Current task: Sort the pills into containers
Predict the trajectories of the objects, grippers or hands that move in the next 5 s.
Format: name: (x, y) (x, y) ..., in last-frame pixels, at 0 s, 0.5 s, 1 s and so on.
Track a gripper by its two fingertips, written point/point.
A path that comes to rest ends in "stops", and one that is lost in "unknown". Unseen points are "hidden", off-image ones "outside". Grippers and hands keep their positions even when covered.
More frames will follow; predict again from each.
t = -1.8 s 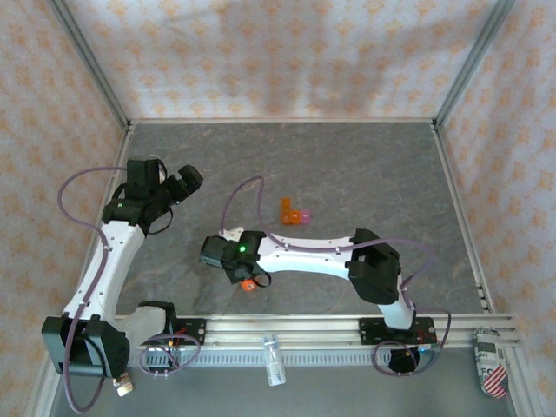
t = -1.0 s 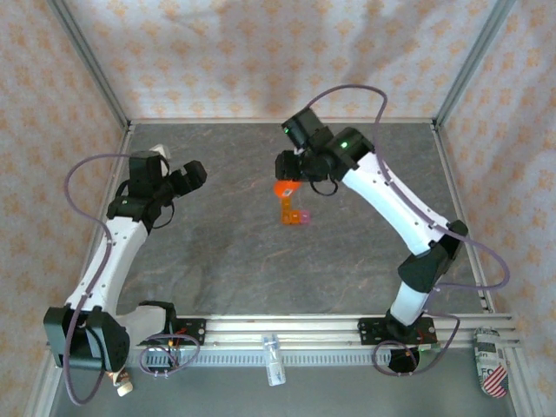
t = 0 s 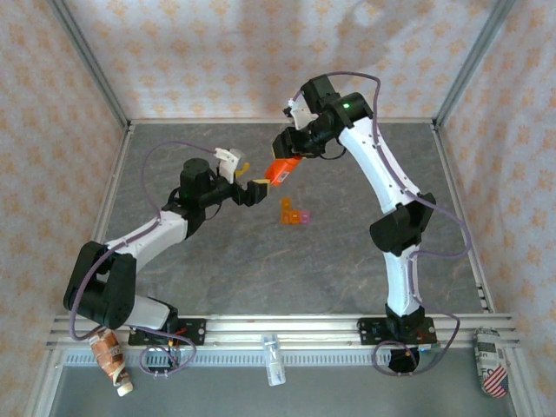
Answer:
orange pill bottle: (280, 169) (271, 171) (269, 172) (273, 174) (275, 169) (269, 166) (274, 175) (277, 181) (279, 180) (278, 178) (279, 174)
orange bottle cap: (288, 157) (281, 160) (279, 161) (281, 162) (283, 156) (277, 156) (284, 165) (289, 172) (290, 171) (289, 169) (289, 165)
robot's left gripper: (249, 166)/(269, 181) (262, 162)/(276, 178) (267, 174)/(276, 185) (269, 179)/(277, 187) (272, 174)/(279, 182) (265, 173)/(274, 181) (269, 178)/(278, 190) (274, 184)/(282, 196) (274, 182)/(283, 194) (274, 181)/(283, 192) (280, 178)/(288, 189)
robot's right gripper: (276, 157)/(290, 157) (266, 160)/(278, 162) (265, 161)/(276, 163) (266, 163)/(277, 166) (268, 157)/(280, 159) (304, 142)/(325, 153) (299, 155)/(318, 168) (284, 156)/(303, 168) (282, 158)/(299, 169) (285, 161)/(295, 168) (287, 157)/(296, 159)

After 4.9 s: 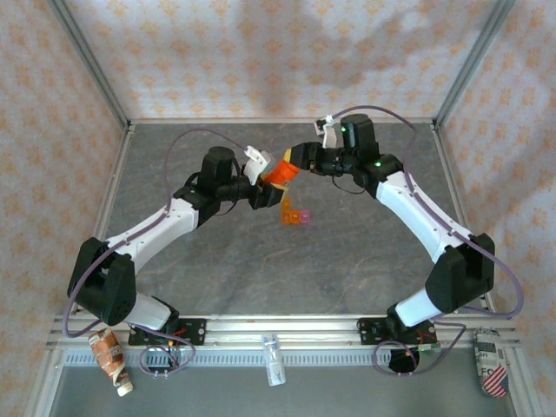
robot's left gripper: (279, 178)/(287, 190) (274, 173)/(283, 185) (272, 172)/(282, 184) (272, 173)/(282, 184) (281, 173)/(288, 183) (271, 170)/(281, 181) (274, 173)/(283, 185) (275, 175)/(285, 187) (277, 176)/(286, 188) (281, 175)/(289, 187) (276, 175)/(285, 188)
robot's right gripper: (287, 158)/(295, 160) (297, 143)/(316, 158) (282, 149)/(301, 164) (284, 153)/(294, 160) (289, 150)/(299, 154) (307, 136)/(324, 154) (290, 146)/(310, 164) (285, 153)/(299, 166) (290, 155)/(299, 162) (290, 143)/(305, 152) (299, 143)/(316, 162)

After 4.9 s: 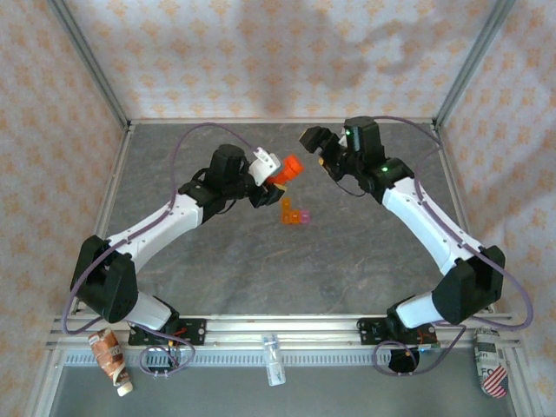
robot's right gripper: (303, 140)/(320, 159) (286, 151)/(303, 168) (289, 156)/(298, 165) (287, 153)/(294, 157) (302, 133)/(319, 150) (290, 153)/(306, 169) (291, 155)/(303, 169) (292, 159)/(301, 166) (292, 150)/(306, 160) (298, 148)/(315, 167) (292, 158)/(303, 170)

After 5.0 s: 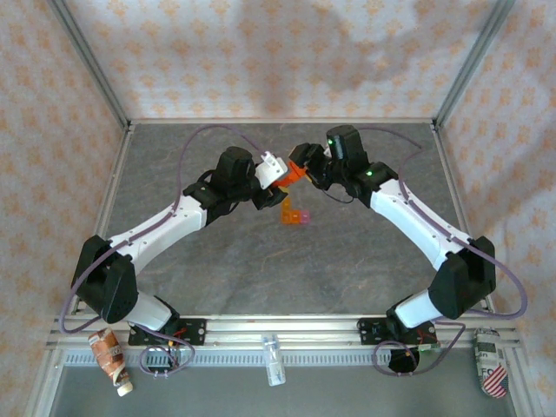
orange pill bottle: (286, 177) (286, 174) (286, 170) (290, 177) (289, 177) (290, 176) (288, 175) (287, 173) (288, 171) (288, 168) (285, 165)
orange bottle cap: (298, 168) (298, 164) (297, 160) (302, 169) (301, 169) (301, 168) (300, 166) (298, 163) (299, 161) (299, 157) (296, 155)
robot's right gripper: (292, 158)/(303, 170) (294, 157)/(302, 165) (292, 147)/(304, 154) (305, 141)/(320, 160) (296, 152)/(311, 170) (296, 155)/(307, 169) (298, 159)/(305, 168) (300, 155)/(306, 160) (300, 152)/(305, 155) (299, 148)/(307, 154) (303, 137)/(319, 155)

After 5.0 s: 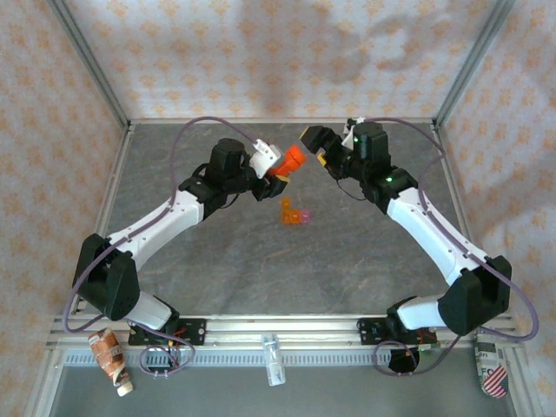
orange pill bottle: (285, 165) (287, 169) (288, 172) (286, 169) (286, 164) (285, 155) (290, 173) (291, 175) (288, 175) (286, 176) (283, 176)
orange bottle cap: (296, 155) (298, 159) (300, 163) (297, 160) (297, 154) (295, 142) (302, 162) (304, 165) hidden hidden hidden
robot's left gripper: (278, 166)/(287, 179) (281, 171)/(290, 185) (281, 171)/(290, 184) (280, 170)/(289, 183) (285, 168)/(292, 178) (281, 161)/(289, 171) (281, 173)/(290, 186) (281, 174)/(290, 187) (281, 172)/(290, 185) (285, 181)/(292, 195) (273, 174)/(283, 187)
robot's right gripper: (303, 137)/(319, 155) (295, 150)/(310, 168) (297, 154)/(306, 166) (298, 153)/(306, 161) (296, 145)/(302, 147) (300, 135)/(312, 145) (300, 143)/(317, 162) (295, 149)/(309, 166) (298, 153)/(305, 163) (311, 147)/(319, 151) (339, 182)/(351, 186)

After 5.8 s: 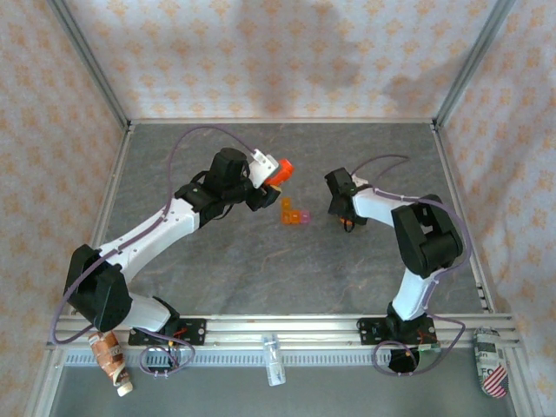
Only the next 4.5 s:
orange pill bottle: (276, 175) (271, 183) (268, 195) (271, 209) (272, 215) stops
robot's left gripper: (267, 177)/(278, 189) (262, 182)/(273, 194) (257, 200)/(268, 210) (260, 219)/(270, 229) (262, 223)/(272, 233) (263, 222)/(273, 232) stops
robot's right gripper: (340, 209)/(359, 214) (332, 192)/(357, 201) (307, 201)/(329, 206) (307, 212)/(322, 215) (306, 212)/(319, 215) (306, 212)/(317, 215) stops

